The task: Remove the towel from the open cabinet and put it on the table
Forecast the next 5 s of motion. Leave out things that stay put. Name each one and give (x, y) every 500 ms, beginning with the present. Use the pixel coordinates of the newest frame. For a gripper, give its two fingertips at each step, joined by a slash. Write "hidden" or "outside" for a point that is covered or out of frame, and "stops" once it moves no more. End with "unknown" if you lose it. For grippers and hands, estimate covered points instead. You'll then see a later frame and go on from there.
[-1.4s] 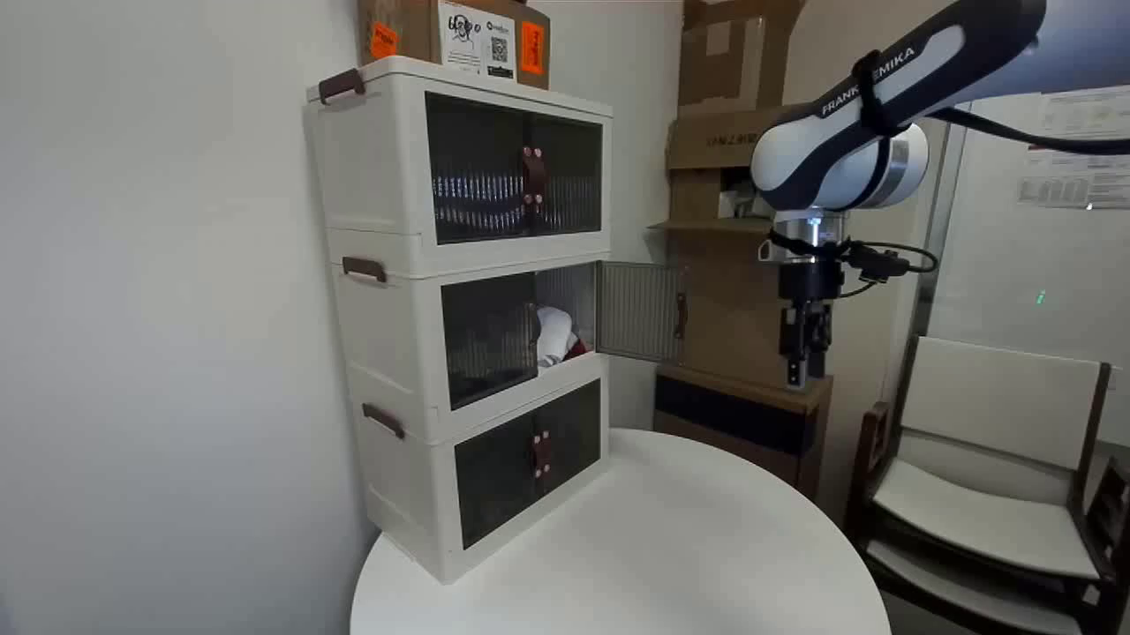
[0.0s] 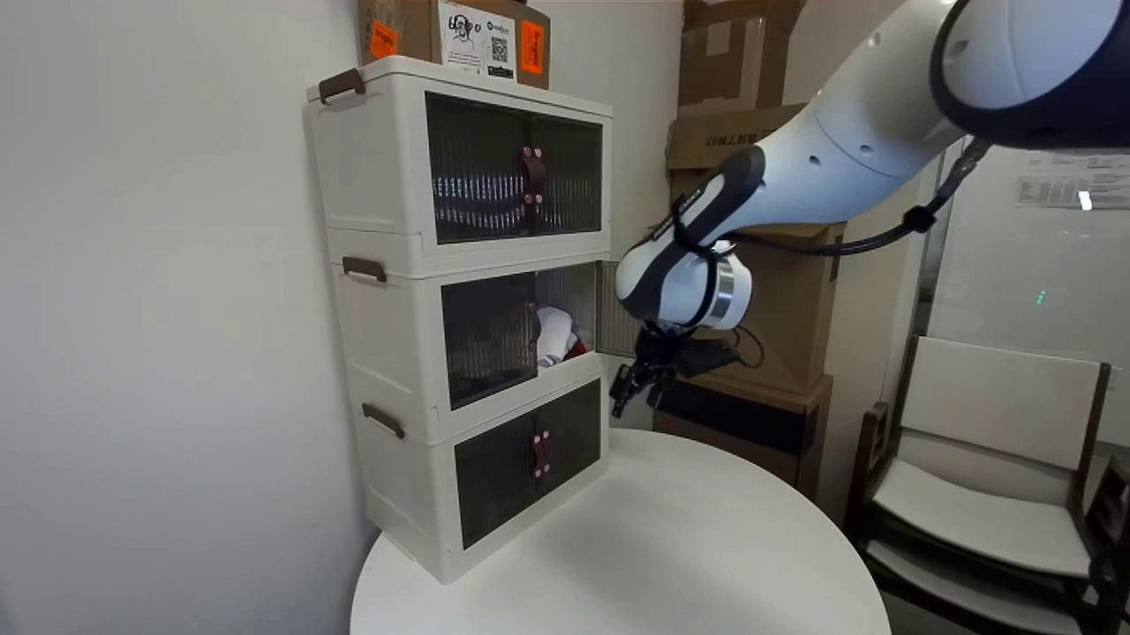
white towel with red stripes: (553, 335) (553, 335) (553, 335) (552, 336) (551, 338) (551, 339) (550, 336) (556, 329) (574, 322) (599, 316) (654, 317)
gripper: (652, 405)/(622, 418) (594, 372)/(562, 382) (588, 349)/(554, 355) (579, 345)/(543, 345) (570, 346)/(544, 346) (553, 345)/(549, 345) (539, 335)/(536, 335) (577, 328)/(574, 328) (619, 323)/(617, 324) (638, 290)/(635, 291) (660, 236)/(657, 238)

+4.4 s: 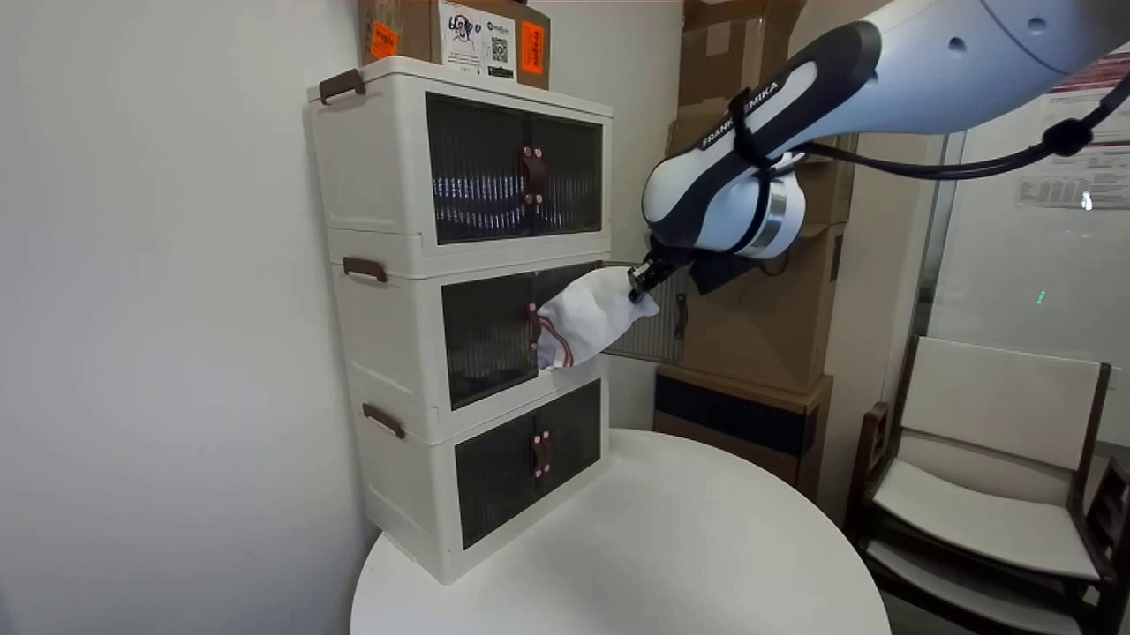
white towel with red stripes: (588, 316) (643, 317) (675, 330) (687, 391) (700, 468) (691, 507) (682, 532) (682, 553) stops
gripper: (634, 298)/(632, 299) (654, 247)/(652, 249) (689, 231)/(687, 233) (722, 317)/(720, 318) (718, 391)/(716, 392) (703, 436)/(700, 437) (680, 471)/(678, 471) (689, 506)/(686, 506) (722, 562)/(713, 562) (721, 525)/(690, 529) (679, 469)/(642, 475)

